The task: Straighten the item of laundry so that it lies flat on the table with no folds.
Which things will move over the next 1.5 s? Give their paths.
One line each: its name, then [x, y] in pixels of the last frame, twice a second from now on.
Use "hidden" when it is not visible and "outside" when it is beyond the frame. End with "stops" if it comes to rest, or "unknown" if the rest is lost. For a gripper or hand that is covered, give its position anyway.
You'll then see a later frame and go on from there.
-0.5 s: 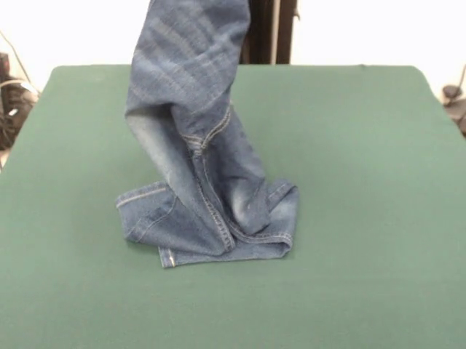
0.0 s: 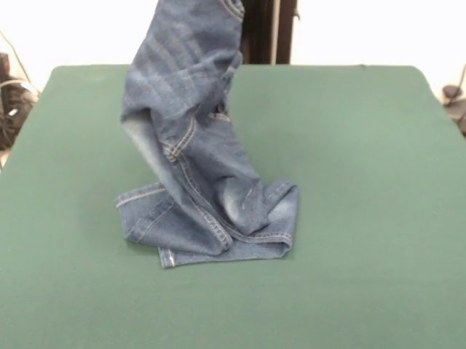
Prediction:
blue denim jeans: [201, 143] [216, 149] [236, 151] [243, 152]

